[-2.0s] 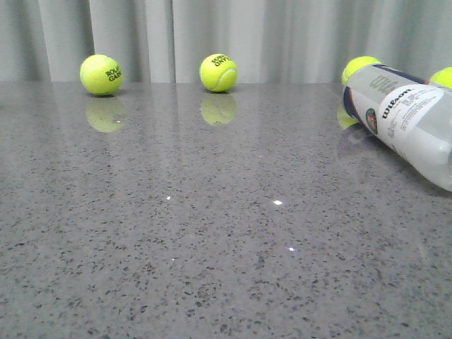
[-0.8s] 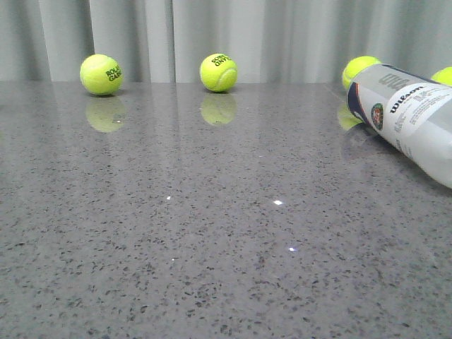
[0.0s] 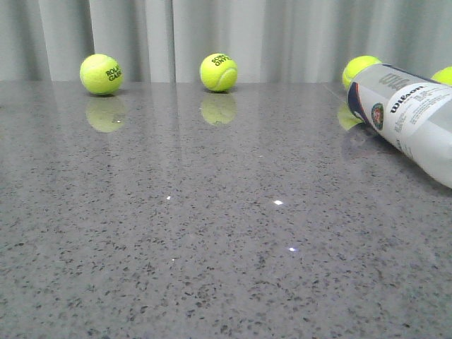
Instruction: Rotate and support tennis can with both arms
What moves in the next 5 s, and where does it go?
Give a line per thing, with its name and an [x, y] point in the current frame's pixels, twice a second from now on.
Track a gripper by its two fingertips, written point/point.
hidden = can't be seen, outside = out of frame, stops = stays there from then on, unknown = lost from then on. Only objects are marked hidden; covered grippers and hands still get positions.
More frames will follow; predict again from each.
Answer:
white and blue Wilson tennis can: [414, 121] [412, 121] [409, 99] [317, 50] [287, 56] [278, 77] [269, 99] [267, 104] [265, 111] [266, 124] [270, 144]
robot's right gripper: outside [418, 106]/outside [412, 142]/outside [314, 74]/[323, 62] [259, 139]/[258, 117] [270, 147]/[270, 125] [272, 150]/[272, 126] [272, 152]/[272, 125] [272, 149]/[272, 122] [295, 38]/[299, 34] outside

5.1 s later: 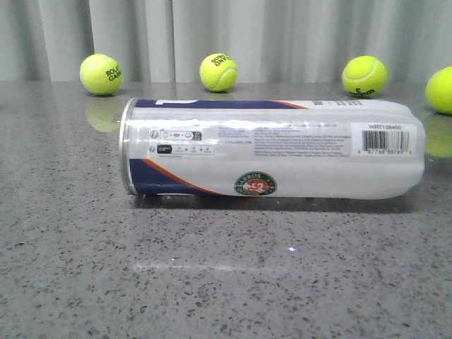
white and blue Wilson tennis can: [271, 148] [270, 144] [265, 124] [263, 115] [266, 124] [266, 126] [266, 128] [267, 126] [273, 118] [275, 107] [235, 41]
robot's left gripper: outside outside outside outside outside outside/[6, 60] [124, 109]/[150, 50] [213, 129]/[232, 72] [229, 101]/[244, 42] [238, 69]/[239, 63] outside

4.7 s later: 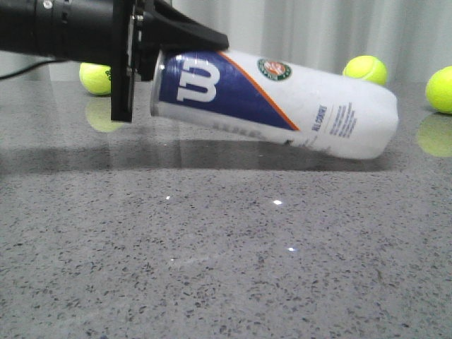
white and blue Wilson tennis can: [274, 102] [208, 0] [161, 37] [143, 54] [161, 48] [171, 46] [174, 46] stops
robot's left gripper: [238, 59]/[239, 53] outside outside outside outside outside outside outside outside outside outside

